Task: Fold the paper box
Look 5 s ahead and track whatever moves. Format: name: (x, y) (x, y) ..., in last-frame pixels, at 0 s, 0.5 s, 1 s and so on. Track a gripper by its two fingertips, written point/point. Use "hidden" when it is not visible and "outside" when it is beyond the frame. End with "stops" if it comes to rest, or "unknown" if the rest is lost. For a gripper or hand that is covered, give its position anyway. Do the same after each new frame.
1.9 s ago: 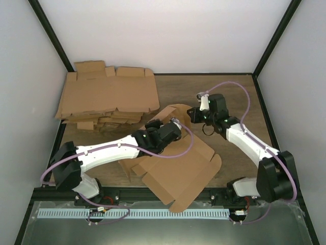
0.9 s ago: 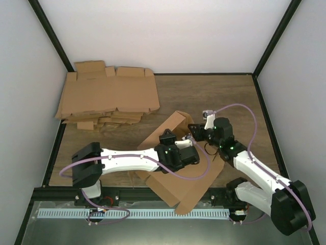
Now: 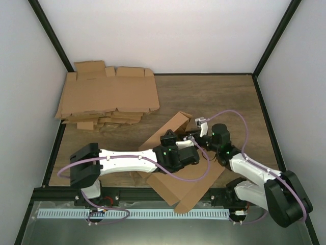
brown cardboard box: (179, 162) (179, 162) (179, 162) (180, 162) (179, 161) (179, 160) (177, 159) (177, 159) stops
robot's right gripper: (179, 136)/(186, 133) (179, 134)/(187, 131) (187, 135)/(200, 131) (192, 131)/(206, 129) (184, 128)/(195, 123) (180, 128)/(189, 122) (179, 128)/(186, 121) (174, 130)/(184, 120) (183, 133)/(194, 123) (182, 125)/(193, 119) (175, 123)/(180, 118)

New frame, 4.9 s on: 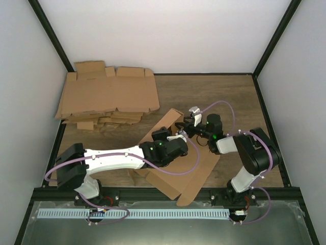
brown cardboard box: (176, 157) (172, 156) (166, 154) (160, 152) (159, 154) (158, 155) (156, 156) (154, 155) (153, 154) (154, 154) (155, 156)
robot's left gripper: (165, 129)/(165, 129) (162, 129)/(162, 129) (162, 127)/(164, 133) (153, 93)/(168, 105) (151, 93)/(162, 98) (159, 102)/(166, 106) (161, 108)/(166, 111) (160, 107)/(165, 110) (160, 106)/(165, 109) (161, 108)/(166, 111) (162, 112)/(167, 115)
robot's right gripper: (176, 123)/(182, 118) (172, 121)/(173, 120) (173, 119)/(174, 119) (173, 117)/(173, 117) (171, 121)/(171, 121) (168, 121)/(169, 120) (166, 122)/(169, 120) (163, 121)/(166, 119) (164, 119)/(168, 117) (162, 118)/(169, 114) (166, 117)/(167, 116)

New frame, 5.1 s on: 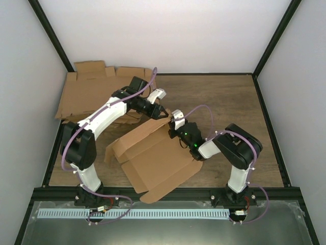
brown cardboard box: (155, 156) (156, 157) (158, 157) (159, 155) (160, 155) (161, 155) (164, 157) (172, 161) (172, 162) (168, 156) (170, 150)
robot's left gripper: (163, 113)/(167, 116) (164, 116)/(168, 118) (165, 117)/(169, 120) (164, 113)/(168, 115) (163, 111)/(168, 113) (163, 114)/(167, 115) (165, 117)/(169, 118) (168, 121)/(171, 122) (169, 121)/(173, 121) (163, 103)/(172, 109) (122, 107)/(140, 111)
robot's right gripper: (167, 117)/(168, 117) (171, 119)/(174, 118) (170, 125)/(177, 122) (172, 122)/(173, 121) (171, 120)/(175, 119) (172, 121)/(173, 121) (174, 123)/(177, 122) (173, 124)/(177, 122) (175, 123)/(178, 122) (183, 121)/(185, 121) (199, 120)/(199, 121)

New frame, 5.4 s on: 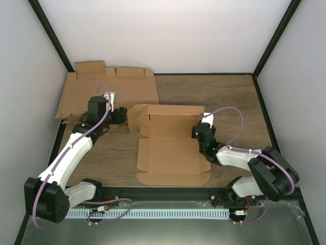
robot's left gripper: (114, 109)/(127, 110) (129, 113)/(132, 114) (138, 117)/(138, 117) (143, 120)/(143, 120) (148, 124)/(151, 125) (147, 123)/(150, 124) (147, 123)/(150, 124) (147, 122)/(150, 123) (145, 121)/(148, 122) (145, 121)/(148, 123) (145, 124)/(147, 125)
robot's right gripper: (201, 121)/(201, 121) (201, 122)/(201, 122) (201, 121)/(202, 121) (200, 121)/(201, 121) (198, 123)/(200, 123) (193, 125)/(204, 126) (188, 131)/(204, 131) (193, 133)/(209, 134) (198, 130)/(209, 132) (196, 126)/(202, 126) (190, 122)/(195, 121)

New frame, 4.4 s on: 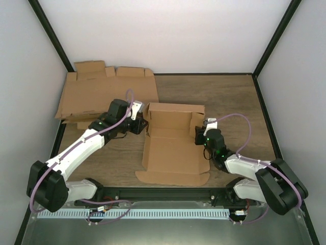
brown cardboard box: (174, 144) (173, 143) (170, 143) (165, 147) (162, 152) (161, 155) stops
robot's left gripper: (145, 122)/(148, 123) (145, 124)/(147, 125) (141, 126)/(148, 129) (139, 85)/(154, 92) (162, 102)/(172, 106) (173, 111)/(179, 113) (173, 113)/(178, 116) (172, 111)/(177, 113) (171, 114)/(176, 116) stops
robot's right gripper: (196, 127)/(202, 127) (191, 123)/(196, 122) (189, 119)/(190, 118) (184, 120)/(184, 120) (179, 124)/(180, 123) (177, 125)/(180, 124) (178, 122)/(178, 122) (177, 118)/(179, 118) (176, 117)/(177, 117) (177, 120)/(181, 118) (179, 118)/(179, 117)

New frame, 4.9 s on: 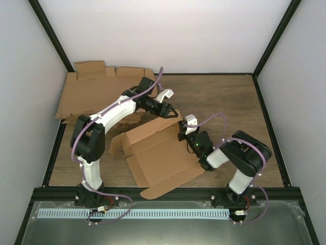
robot's left gripper: (171, 114)/(177, 116) (171, 116)/(177, 117) (171, 116)/(177, 117) (169, 116)/(176, 117) (169, 115)/(176, 117) (169, 115)/(175, 116) (169, 116)/(176, 118) (169, 116)/(175, 118) (168, 116)/(174, 117) (168, 117)/(174, 117) (164, 116)/(174, 117)
robot's right gripper: (178, 118)/(179, 117) (175, 116)/(180, 114) (177, 115)/(177, 115) (173, 116)/(177, 115) (172, 122)/(177, 120) (171, 123)/(177, 121) (178, 132)/(184, 130) (175, 131)/(181, 130) (175, 129)/(175, 129) (174, 128)/(178, 127) (172, 121)/(178, 119)

